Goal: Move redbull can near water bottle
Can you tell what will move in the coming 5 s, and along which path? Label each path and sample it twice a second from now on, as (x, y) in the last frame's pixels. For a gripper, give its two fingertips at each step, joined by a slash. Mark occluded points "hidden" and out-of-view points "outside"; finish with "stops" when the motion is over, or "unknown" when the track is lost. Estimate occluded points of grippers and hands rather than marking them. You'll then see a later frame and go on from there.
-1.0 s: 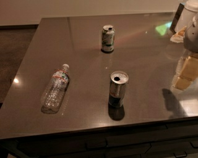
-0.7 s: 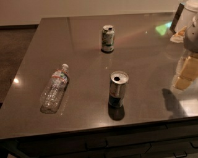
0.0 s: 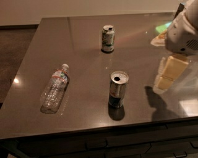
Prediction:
Red Bull can: (118, 89) (118, 89) (118, 89) (116, 88) (109, 83) (102, 79) (94, 77) (85, 76) (77, 76) (76, 76) (77, 77)
robot gripper: (157, 92)/(152, 43) (141, 102)/(134, 53) (129, 107)/(122, 62) (120, 105)/(114, 66) (110, 95)/(107, 65) (101, 84)/(100, 63) (92, 80)/(92, 62) (83, 80)/(83, 61) (74, 79)/(75, 61) (73, 84)/(73, 59) (76, 94)/(73, 51)

